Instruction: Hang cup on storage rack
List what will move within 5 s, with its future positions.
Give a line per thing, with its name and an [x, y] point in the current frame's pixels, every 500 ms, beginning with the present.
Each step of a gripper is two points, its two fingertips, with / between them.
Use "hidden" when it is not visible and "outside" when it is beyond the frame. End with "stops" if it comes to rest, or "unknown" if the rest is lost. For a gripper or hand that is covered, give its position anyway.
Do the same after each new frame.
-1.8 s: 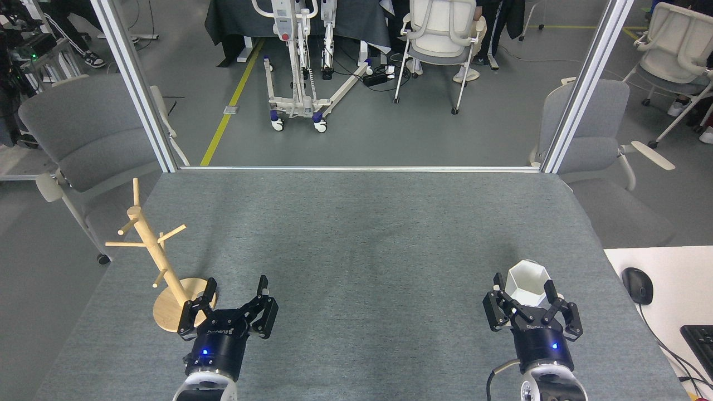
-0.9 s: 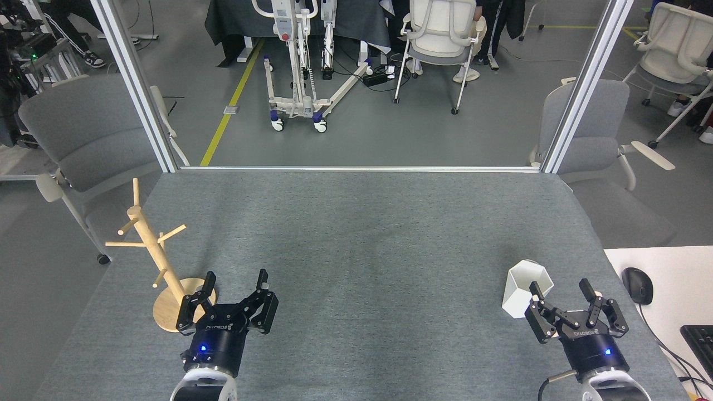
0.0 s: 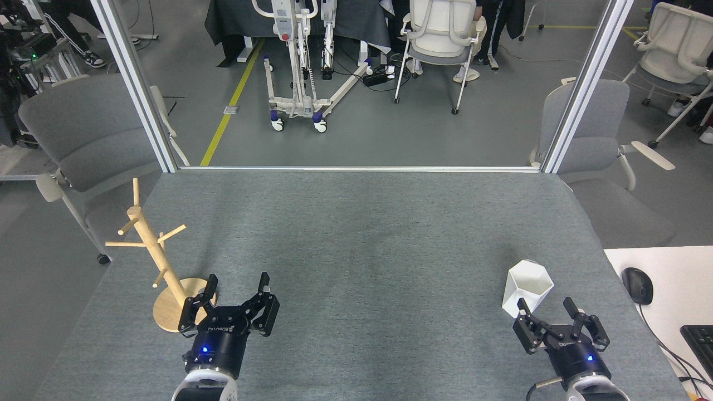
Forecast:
robot's right gripper: [565, 301]/[523, 303] [553, 294]/[511, 297] [553, 288]/[511, 291] [552, 290]/[511, 293] [550, 281]/[509, 284] [549, 281]/[509, 284] [554, 280]/[513, 283] [554, 285]/[513, 287] [552, 276]/[511, 278] [550, 274]/[509, 275] [536, 270]/[515, 271]

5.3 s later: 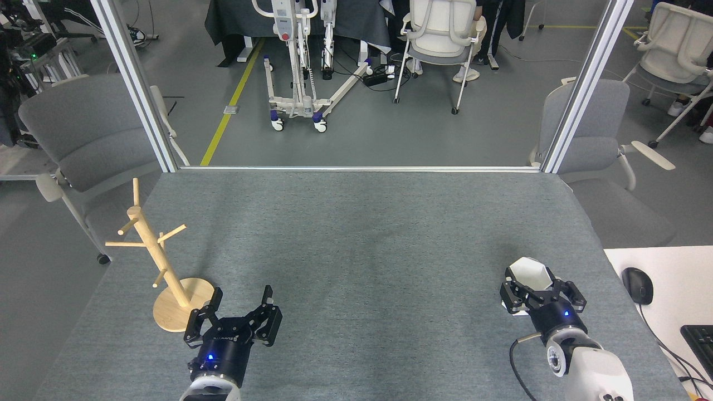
white hexagonal cup: [526, 285] [528, 265] [507, 227] [474, 191] [449, 195] [419, 222] [408, 230] [399, 240] [394, 247] [391, 243] [368, 270]
robot's left gripper: [223, 288]/[269, 286] [225, 284]/[271, 284] [268, 281]/[313, 290] [374, 258]/[415, 292] [394, 233]/[432, 269] [389, 223]/[424, 260] [394, 228]/[427, 266] [412, 244]/[412, 244] [404, 252]/[404, 252] [402, 252]/[402, 252] [398, 278]/[398, 278]
robot's right gripper: [529, 269]/[522, 270] [532, 247]/[527, 247] [511, 207]/[511, 207] [480, 168]/[480, 168] [452, 174]/[452, 174] [422, 199]/[422, 199] [412, 206]/[412, 206] [399, 219]/[399, 219] [413, 233]/[379, 229] [414, 226]/[363, 224] [455, 172]/[401, 163]

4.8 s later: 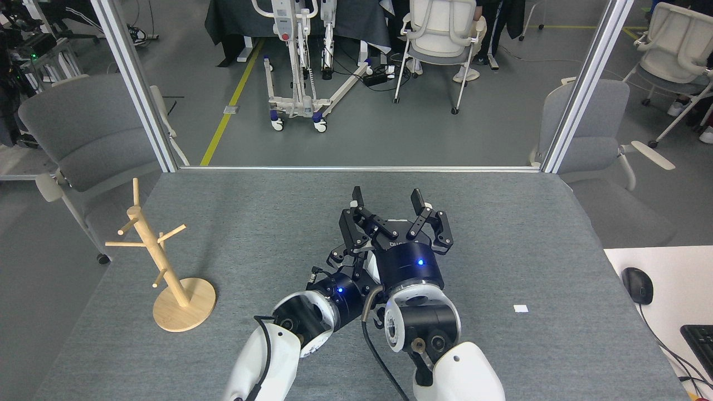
white hexagonal cup: [389, 254] [334, 296] [210, 349] [95, 319] [65, 284] [79, 264] [94, 262] [109, 264] [121, 268] [127, 272] [130, 274]
robot's left gripper: [402, 264]/[402, 264] [347, 302]/[347, 302] [237, 357]/[237, 357] [110, 320]/[110, 320] [86, 277]/[86, 277] [107, 261]/[107, 261] [116, 263]/[116, 263] [123, 266]/[123, 266] [114, 262]/[154, 279] [107, 263]/[155, 281] [103, 282]/[152, 296]
robot's right gripper: [419, 194]/[365, 191] [541, 181]/[498, 170] [549, 264]/[504, 268] [538, 297]/[491, 301] [535, 298]/[489, 302] [536, 290]/[491, 291] [537, 290]/[493, 291] [540, 291]/[495, 292] [544, 279]/[498, 281] [550, 275]/[504, 276] [549, 275]/[504, 276]

